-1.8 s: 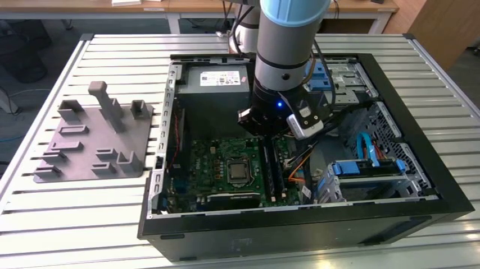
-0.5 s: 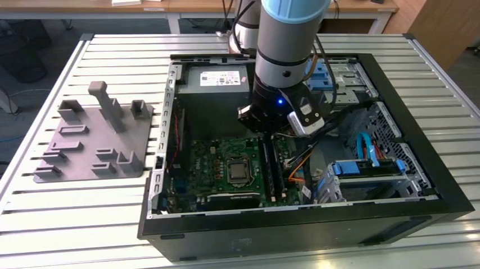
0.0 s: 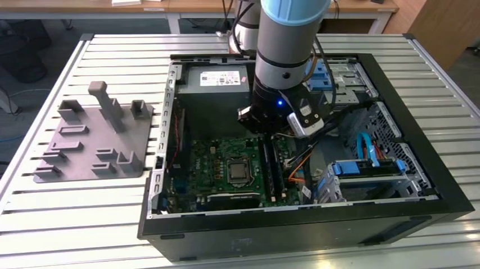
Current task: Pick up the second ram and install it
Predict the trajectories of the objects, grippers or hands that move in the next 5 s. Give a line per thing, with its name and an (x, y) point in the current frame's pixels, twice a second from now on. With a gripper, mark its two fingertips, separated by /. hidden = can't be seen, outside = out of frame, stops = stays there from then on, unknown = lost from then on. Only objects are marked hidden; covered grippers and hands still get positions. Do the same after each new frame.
gripper: (266, 142)/(266, 142) (266, 142)/(266, 142) (266, 143)/(266, 143) (266, 140)/(266, 140) (267, 138)/(267, 138) (268, 145)/(268, 145) (269, 155)/(269, 155) (271, 165)/(270, 165) (271, 168)/(271, 168) (271, 170)/(270, 170) (271, 173)/(271, 173)

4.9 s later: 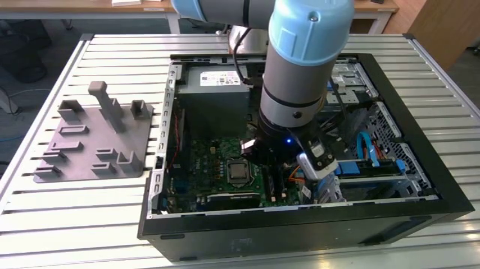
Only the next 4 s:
gripper: (271, 173)/(271, 173) (271, 175)/(271, 175) (271, 175)/(271, 175) (272, 170)/(272, 170) (271, 162)/(271, 162) (270, 153)/(270, 153) (270, 150)/(270, 150) (272, 144)/(271, 144) (272, 143)/(272, 143)

